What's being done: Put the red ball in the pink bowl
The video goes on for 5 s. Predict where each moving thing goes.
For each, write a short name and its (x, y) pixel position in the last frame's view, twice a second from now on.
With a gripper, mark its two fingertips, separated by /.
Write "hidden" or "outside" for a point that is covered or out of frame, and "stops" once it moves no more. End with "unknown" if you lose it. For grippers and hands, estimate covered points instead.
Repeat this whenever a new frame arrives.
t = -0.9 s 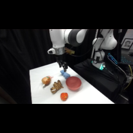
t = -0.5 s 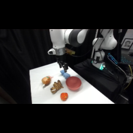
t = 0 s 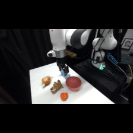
red ball with yellow spots: (64, 97) (64, 97) (64, 97) (64, 97) (64, 97) (64, 97) (64, 97) (62, 96) (64, 93) (66, 85) (68, 79)
gripper: (61, 70)/(66, 75) (60, 76)/(65, 82) (59, 81)/(64, 89) (61, 87)/(65, 95) (62, 90)/(66, 99) (63, 92)/(67, 101) (64, 96)/(65, 99) (63, 97)/(63, 97) (63, 93)/(64, 94) (67, 85)/(68, 86) (68, 78)/(69, 79)

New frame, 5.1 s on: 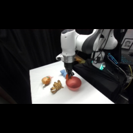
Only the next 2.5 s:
red ball with yellow spots: (69, 77) (72, 76) (72, 78) (72, 81) (73, 84) (74, 86)
gripper: (69, 77)/(69, 78) (72, 76)/(72, 76) (72, 78)/(73, 79) (72, 81)/(73, 81) (71, 79)/(73, 83) (71, 75)/(75, 80)

